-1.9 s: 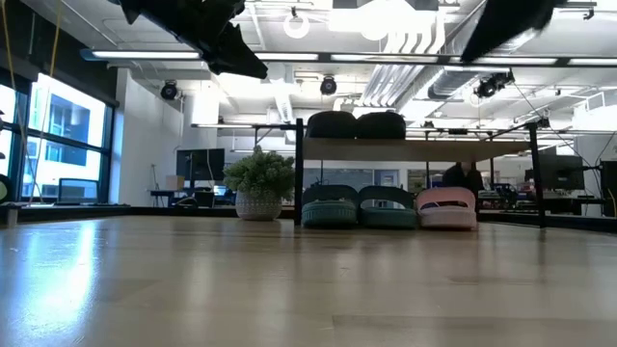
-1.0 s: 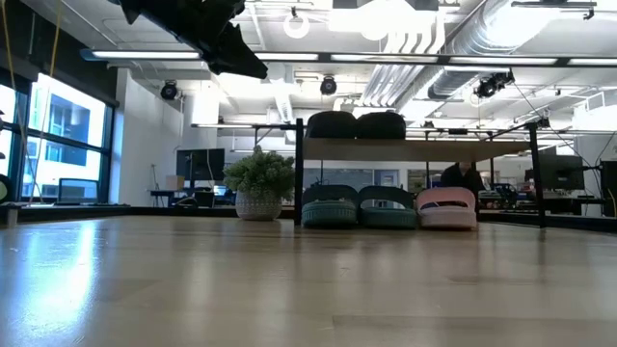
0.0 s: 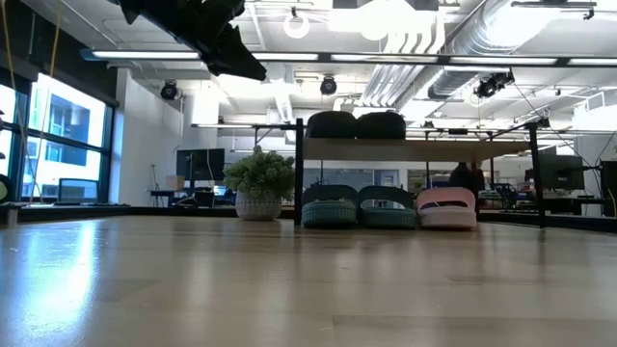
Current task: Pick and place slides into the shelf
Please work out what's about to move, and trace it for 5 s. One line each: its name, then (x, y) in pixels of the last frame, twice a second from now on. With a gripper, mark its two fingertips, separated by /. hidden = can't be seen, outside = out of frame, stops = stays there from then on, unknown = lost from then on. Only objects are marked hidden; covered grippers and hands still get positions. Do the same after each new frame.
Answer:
pink slide sandal: hidden hidden hidden hidden hidden hidden hidden (571, 133) (558, 112) (537, 78) (515, 44)
robot's right gripper: outside outside outside outside outside outside outside outside (507, 68)/(507, 68) outside outside

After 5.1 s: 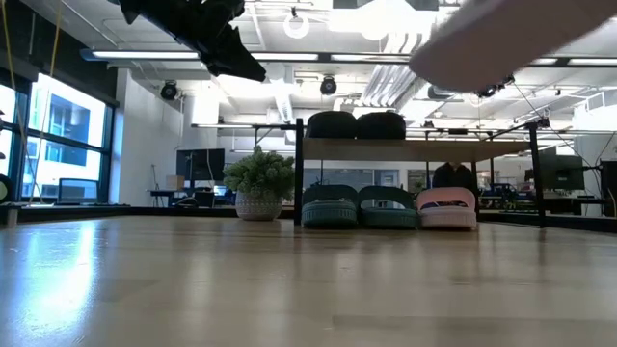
pink slide sandal: (511, 37) (557, 138) (551, 167) (554, 191) (534, 202) (521, 204) (517, 204) (513, 210) stops
robot's right gripper: (484, 30)/(484, 30) (547, 131)/(547, 131) (543, 157)/(543, 157) (553, 186)/(553, 186) (530, 190)/(530, 190) (518, 189)/(518, 189) (513, 188)/(513, 188) (510, 194)/(512, 190) (513, 195)/(518, 186) (511, 196)/(516, 187) (502, 170)/(507, 163)

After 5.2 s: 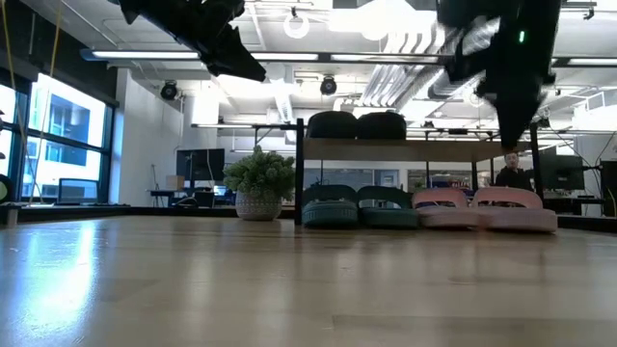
robot's right gripper: (509, 156)/(512, 153) (543, 127)/(543, 127) (551, 199)/(551, 199) (552, 225)/(552, 225) (545, 223)/(545, 223) (547, 222)/(547, 222) (541, 222)/(541, 222) (540, 223)/(540, 223) (543, 223)/(543, 223) (467, 194)/(467, 194) (458, 218)/(458, 218)

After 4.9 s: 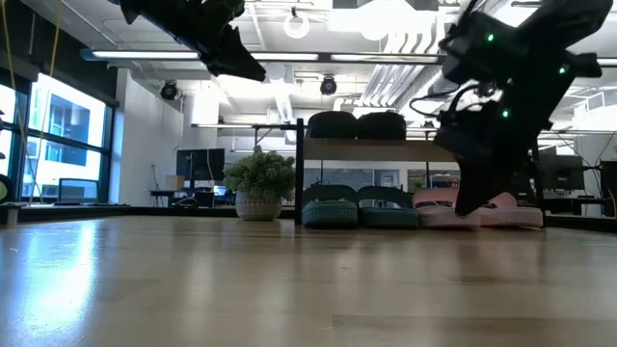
robot's right gripper: (458, 212)/(458, 212) (460, 220)/(460, 220) (468, 219)/(468, 219) (468, 219)/(468, 219) (468, 219)/(468, 219) (429, 207)/(429, 207) (414, 217)/(414, 217) (413, 220)/(413, 220) (413, 220)/(413, 220) (413, 220)/(413, 220) (409, 173)/(409, 173)

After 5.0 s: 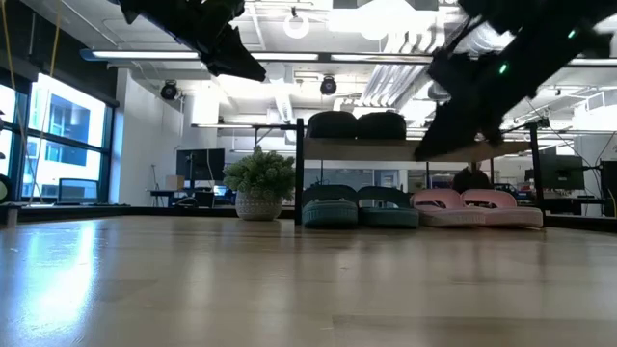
robot's left gripper: (265, 78)/(266, 75) (265, 78)/(266, 75) (266, 77)/(267, 73) (277, 9)/outside (279, 90)/(274, 86) (316, 161)/(315, 163) (321, 215)/(321, 216) (325, 211)/(325, 212) (336, 218)/(336, 219) (353, 187)/(353, 188) outside
robot's right gripper: (411, 166)/(411, 166) (448, 129)/(448, 129) (461, 108)/(461, 108) (493, 111)/(493, 111) (494, 114)/(494, 114) (493, 113)/(493, 113) (492, 115)/(492, 115) (491, 115)/(491, 115) (491, 115)/(491, 115) (491, 113)/(491, 113) (482, 5)/(482, 5)

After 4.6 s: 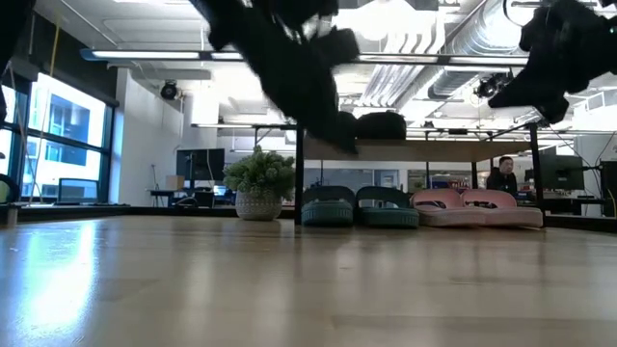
robot's left gripper: (355, 166)/(355, 166) outside outside outside outside outside outside (168, 45)/(168, 45) (173, 69)/(173, 69) (171, 110)/(170, 110) (171, 110)/(170, 110)
robot's right gripper: (489, 109)/(489, 109) outside outside outside outside outside outside outside (528, 53)/(528, 53) stops

